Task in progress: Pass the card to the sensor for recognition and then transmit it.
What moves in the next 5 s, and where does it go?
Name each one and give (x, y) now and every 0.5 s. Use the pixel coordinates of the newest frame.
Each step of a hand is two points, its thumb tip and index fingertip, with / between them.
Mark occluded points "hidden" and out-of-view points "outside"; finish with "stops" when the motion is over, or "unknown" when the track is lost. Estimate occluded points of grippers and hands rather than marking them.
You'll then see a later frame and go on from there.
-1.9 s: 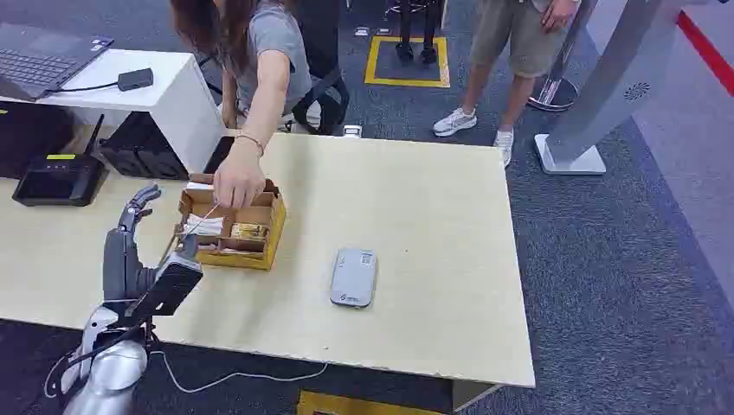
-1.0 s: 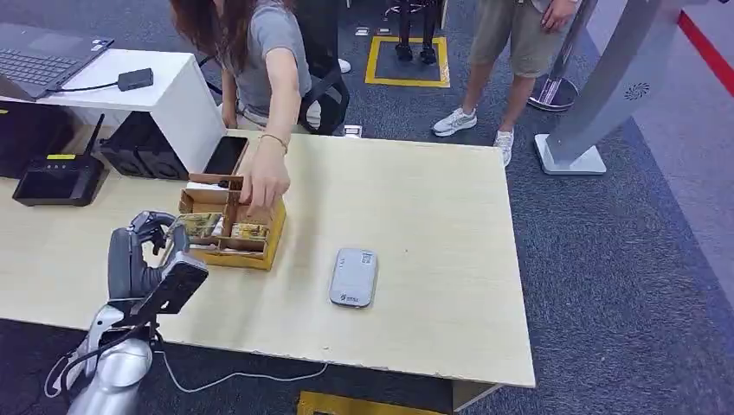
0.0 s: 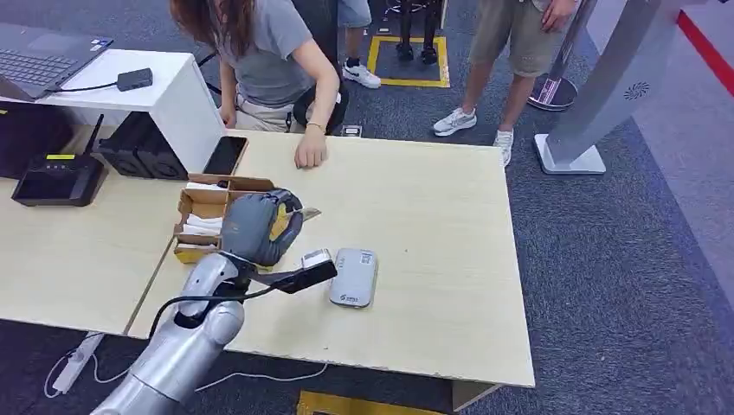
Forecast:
yellow-green printed card: (298, 218) hidden hidden hidden hidden hidden (283, 204) (245, 176) (257, 152) (265, 140) (265, 142)
robot hand: (298, 216)/(295, 206) (335, 232)/(338, 221) (348, 253)/(355, 246) (354, 275)/(362, 271) (346, 283)/(353, 279) (323, 249)/(330, 244) (284, 209)/(291, 201) (239, 186)/(245, 173) (228, 185)/(235, 153) (219, 192)/(227, 151) (221, 225)/(232, 191)
seated person's right hand (as seen in image): (296, 162)/(299, 167) (296, 162)/(299, 167) (296, 162)/(299, 167) (296, 162)/(299, 167) (294, 164)/(298, 170) (295, 173)/(297, 184) (280, 170)/(276, 183) (249, 163)/(255, 171) (262, 142)/(266, 149) (271, 135)/(274, 142) (272, 153)/(274, 159)

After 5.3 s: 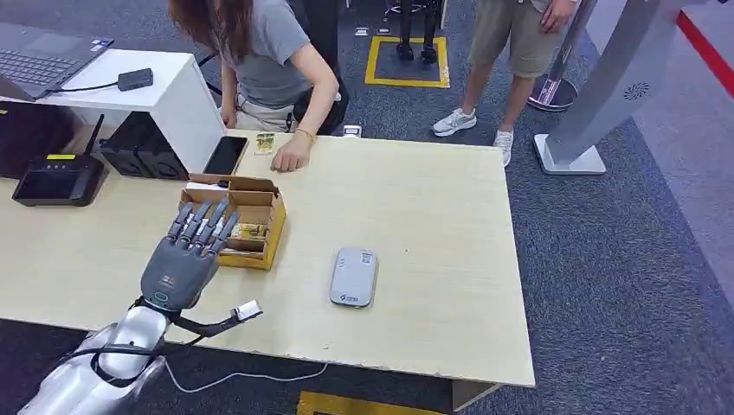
beige printed card: (249, 230) (249, 230) (249, 230) (249, 230) (249, 230) (249, 230) (249, 230) (249, 231) (248, 236) (247, 243) (244, 248)
robot hand: (221, 244)/(235, 214) (223, 244)/(236, 221) (225, 244)/(236, 228) (229, 243)/(239, 231) (234, 242)/(244, 232) (239, 242)/(249, 233) (244, 242)/(254, 233) (247, 245)/(259, 237) (245, 249)/(256, 243) (241, 253)/(249, 246) (235, 256)/(242, 249)

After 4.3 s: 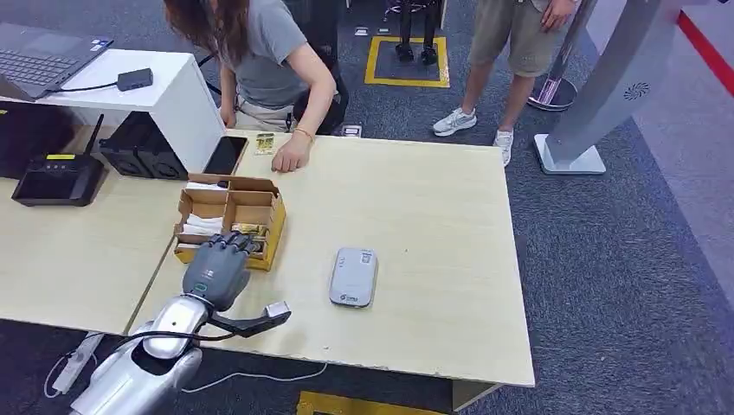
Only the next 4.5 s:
beige printed card: (248, 241) (245, 246) (242, 251) (240, 256) (245, 257) (234, 227) (225, 202) (226, 196) (235, 168) (267, 131)
robot hand: (243, 252)/(252, 245) (237, 255)/(245, 248) (232, 258)/(237, 250) (226, 260)/(229, 252) (232, 261)/(235, 252) (218, 233)/(221, 223) (207, 209)/(210, 199) (202, 200)/(203, 188) (182, 176)/(180, 150) (176, 184)/(166, 124)
seated person's right hand (as seen in image): (273, 164)/(274, 170) (273, 164)/(274, 170) (273, 164)/(274, 170) (273, 164)/(274, 170) (273, 164)/(274, 170) (264, 154)/(263, 167) (253, 154)/(248, 169) (236, 182)/(227, 178) (246, 159)/(239, 156) (278, 126)/(278, 131)

